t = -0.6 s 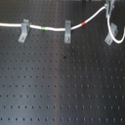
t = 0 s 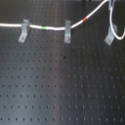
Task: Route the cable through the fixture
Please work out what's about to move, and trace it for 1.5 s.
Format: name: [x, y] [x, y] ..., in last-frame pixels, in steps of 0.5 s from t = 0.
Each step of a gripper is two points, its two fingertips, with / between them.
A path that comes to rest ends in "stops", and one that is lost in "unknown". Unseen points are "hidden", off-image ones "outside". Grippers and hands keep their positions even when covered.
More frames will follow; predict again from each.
robot gripper: [110, 10]/[113, 11] [113, 9]/[116, 9] [114, 8]/[117, 8] [115, 7]/[118, 7]

